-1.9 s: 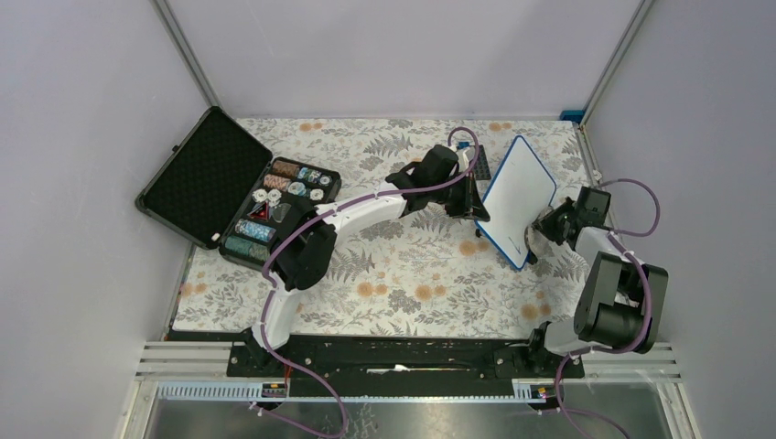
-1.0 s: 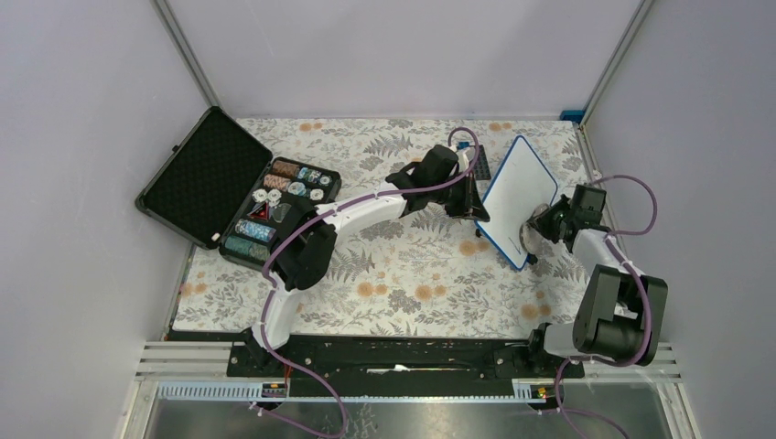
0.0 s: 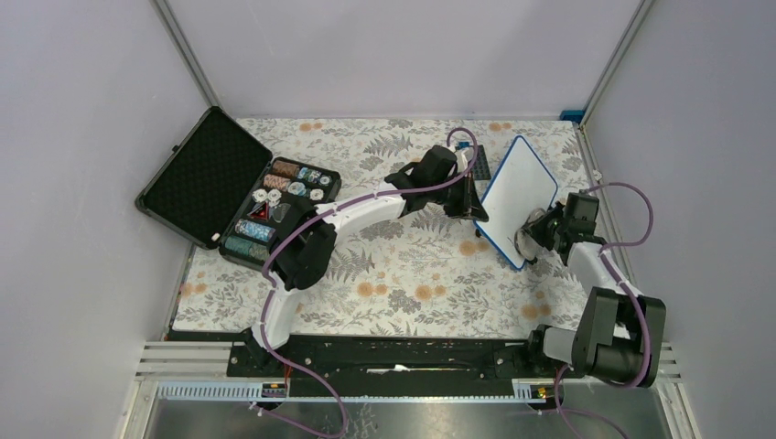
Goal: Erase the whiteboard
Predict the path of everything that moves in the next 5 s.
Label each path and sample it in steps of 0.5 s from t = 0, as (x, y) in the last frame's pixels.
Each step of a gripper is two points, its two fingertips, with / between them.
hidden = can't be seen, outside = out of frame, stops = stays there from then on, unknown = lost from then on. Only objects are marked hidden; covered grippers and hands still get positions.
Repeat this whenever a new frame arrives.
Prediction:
silver-grey sponge eraser: (529, 236) (508, 241) (519, 248) (513, 250) (513, 260) (515, 256) (509, 241) (505, 232) (508, 235) (499, 214) (501, 198)
robot's right gripper: (523, 232)/(523, 232) (501, 236)/(501, 236) (517, 246)/(517, 246) (501, 241)/(501, 241) (524, 262)/(524, 262) (506, 243)/(506, 243) (524, 254)/(524, 254) (500, 225)/(500, 225) (521, 246)/(521, 246) (494, 210)/(494, 210) (520, 222)/(520, 222)

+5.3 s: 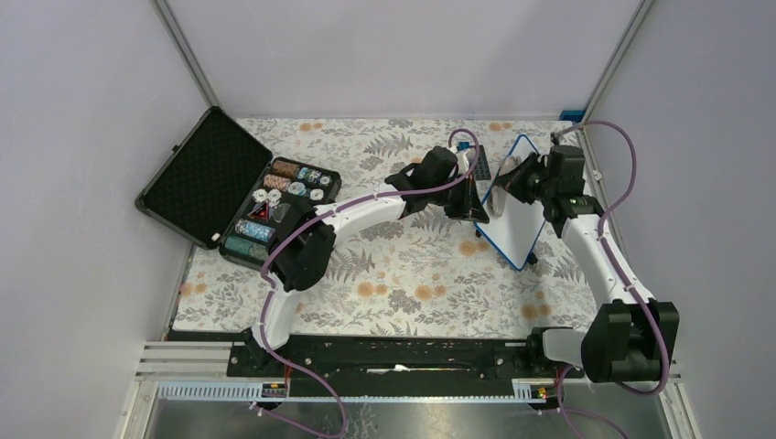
silver-grey sponge eraser: (502, 187) (526, 192) (511, 160) (517, 169) (532, 182) (532, 182) (518, 181) (510, 193) (506, 212) (504, 220) (502, 226)
robot's right gripper: (498, 180)/(498, 180) (528, 184)/(528, 184) (504, 149)/(504, 149) (535, 178)/(535, 178) (510, 153)/(510, 153) (539, 178)/(539, 178) (513, 175)/(513, 175) (514, 191)/(514, 191) (496, 209)/(496, 209) (496, 217)/(496, 217) (519, 234)/(519, 234)

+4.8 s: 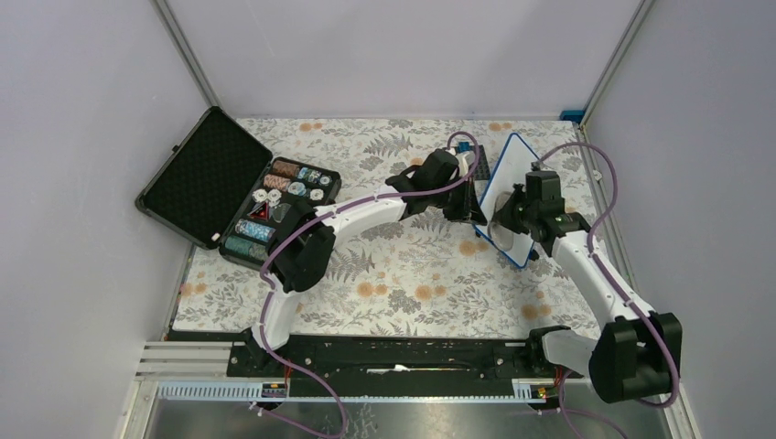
silver-grey sponge eraser: (501, 221) (504, 234) (516, 240) (507, 239) (517, 246) (512, 240) (521, 236) (512, 215) (474, 200) (447, 238) (430, 265)
robot's left gripper: (485, 223)/(486, 223) (486, 223)/(487, 223) (486, 223)/(487, 223) (484, 224)/(485, 224) (485, 223)/(487, 223) (484, 224)/(486, 224) (486, 226)/(489, 226) (472, 230)/(490, 230) (396, 177)/(426, 182) (314, 172)/(351, 174) (306, 171)/(345, 172)
robot's right gripper: (497, 217)/(497, 217) (501, 226)/(501, 226) (521, 243)/(521, 243) (508, 233)/(508, 233) (504, 232)/(504, 232) (511, 234)/(511, 234) (520, 217)/(520, 217) (515, 216)/(515, 216) (466, 201)/(466, 201) (419, 246)/(420, 245) (423, 264)/(428, 262)

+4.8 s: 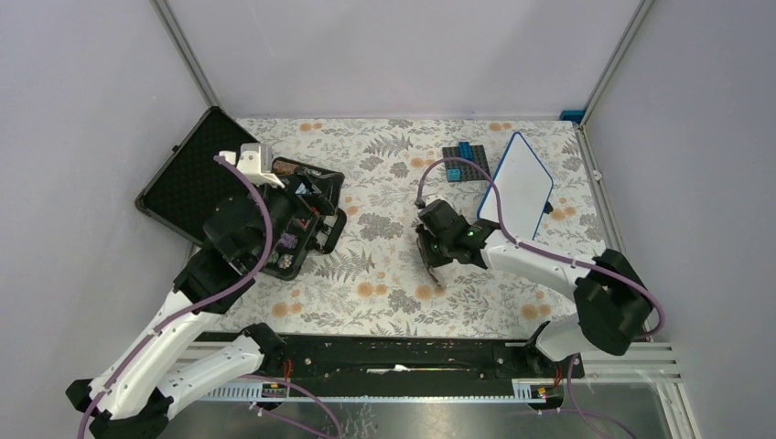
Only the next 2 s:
robot's left gripper: (304, 173)/(342, 173) (297, 161)/(336, 162) (288, 153)/(329, 155) (272, 148)/(313, 149) (273, 145)/(314, 146)
robot's right gripper: (424, 260)/(428, 258) (405, 259)/(432, 250) (447, 192)/(485, 179) (503, 187)/(545, 176) (527, 190)/(569, 179)

